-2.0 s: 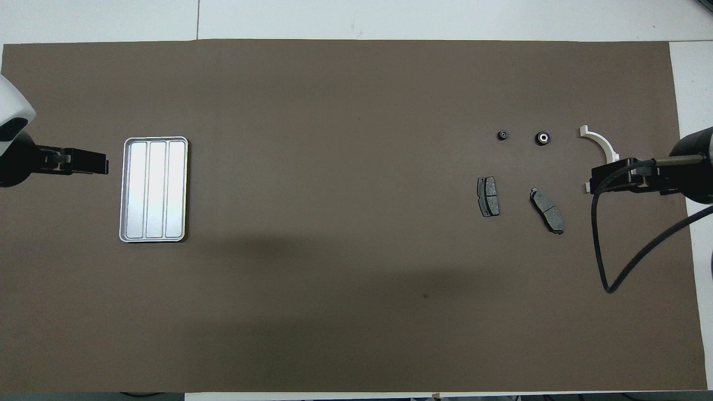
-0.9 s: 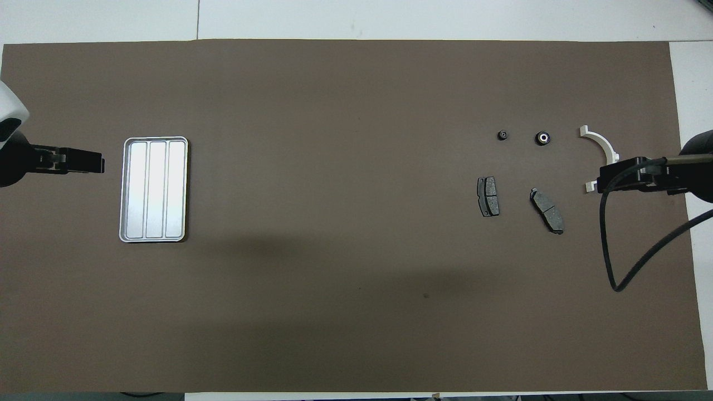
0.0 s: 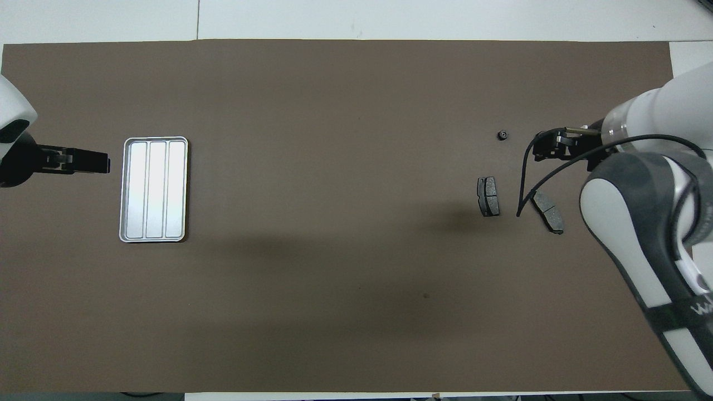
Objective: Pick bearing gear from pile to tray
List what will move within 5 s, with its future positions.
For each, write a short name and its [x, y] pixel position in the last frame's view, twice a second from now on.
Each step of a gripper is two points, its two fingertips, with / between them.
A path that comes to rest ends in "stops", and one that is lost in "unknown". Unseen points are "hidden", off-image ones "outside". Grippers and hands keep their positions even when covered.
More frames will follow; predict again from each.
small black gear: [502, 136] [502, 136] hidden hidden hidden hidden hidden hidden hidden hidden [324, 206]
robot's left gripper: [103, 164]/[43, 162] [102, 164]/[42, 162] [102, 161]/[42, 159] [102, 161]/[42, 159] [101, 160]/[41, 158] [101, 157]/[40, 155] [101, 156]/[40, 154] [96, 151]/[35, 150] [95, 151]/[35, 150] [99, 150]/[39, 149] [168, 156]/[113, 157]
robot's right gripper: [587, 165]/[539, 156] [541, 152]/[502, 141] [522, 144]/[488, 131] [513, 139]/[491, 130] [507, 134]/[498, 131] [515, 138]/[505, 134] [417, 173]/[407, 166] [335, 214]/[328, 206] [325, 207]/[320, 199] [330, 208]/[323, 200] [391, 182]/[363, 151]

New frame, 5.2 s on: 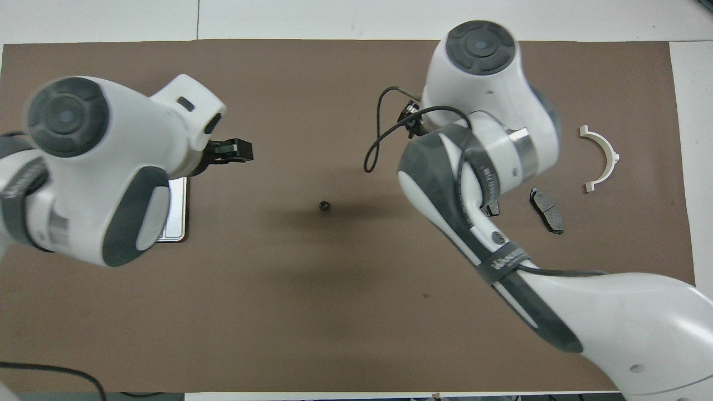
robot's left gripper: [245, 155]/[196, 161] [311, 165]/[273, 174] [332, 180]/[294, 189] [331, 190]/[298, 199] [334, 196]/[300, 204] [339, 202]/[312, 209] [322, 195]/[313, 198] [169, 166]/[157, 166] [122, 182]/[111, 181] [139, 199]/[128, 198] [146, 208]/[136, 207]
robot's right gripper: [456, 160]/[418, 135] [569, 125]/[525, 120] [570, 128]/[529, 127] [563, 132]/[525, 130] [561, 136]/[530, 135] [551, 138]/[538, 136] [555, 142]/[541, 141] [541, 138]/[523, 136] [387, 170]/[373, 159] [333, 198]/[322, 187] [327, 195]/[317, 184]

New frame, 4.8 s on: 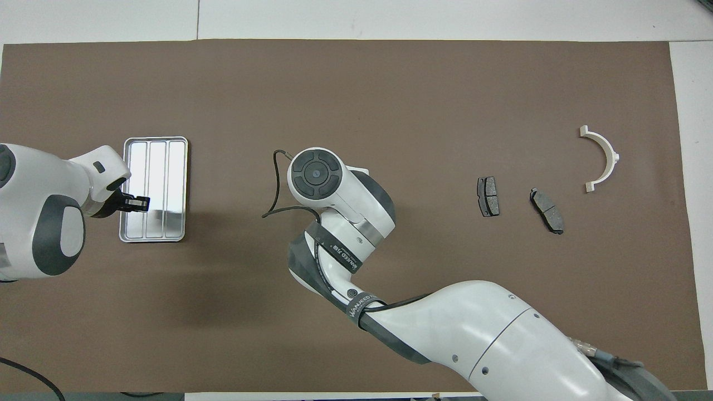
robot's left gripper: [142, 206]/[131, 205] [151, 211]/[141, 210] [157, 211]/[140, 209] [222, 171]/[186, 175] [322, 201]/[288, 207] [337, 193]/[306, 200] [335, 188]/[304, 194] [333, 187]/[308, 192] [328, 188]/[315, 191] [291, 153]/[275, 156] [132, 141]/[115, 141]
robot's right gripper: [326, 197]/[317, 187] [328, 194]/[319, 183] [362, 179]/[338, 149] [439, 141]/[402, 116] [515, 112]/[470, 110] [564, 103]/[517, 113] [616, 126]/[560, 136] [652, 168]/[587, 177] [652, 171]/[589, 178] [642, 174]/[580, 175] [646, 174]/[584, 174]

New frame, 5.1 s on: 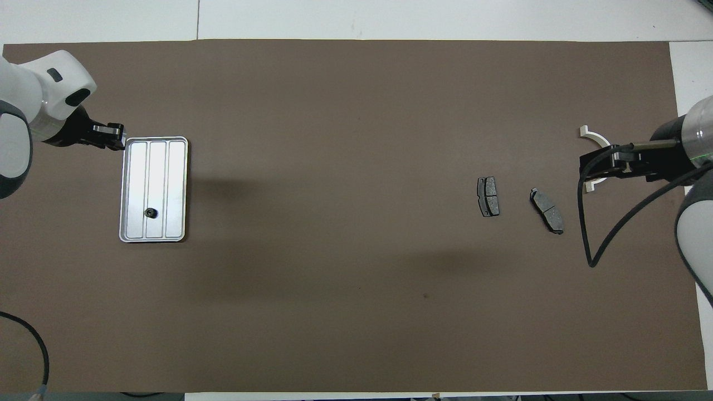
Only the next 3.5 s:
robot's left gripper: [120, 143]/[103, 142] [134, 153]/[119, 151] [148, 166]/[134, 165] [159, 171]/[144, 170] [156, 155]/[115, 151] [96, 120]/[42, 131] [82, 176]/[18, 185] [88, 179]/[24, 183]

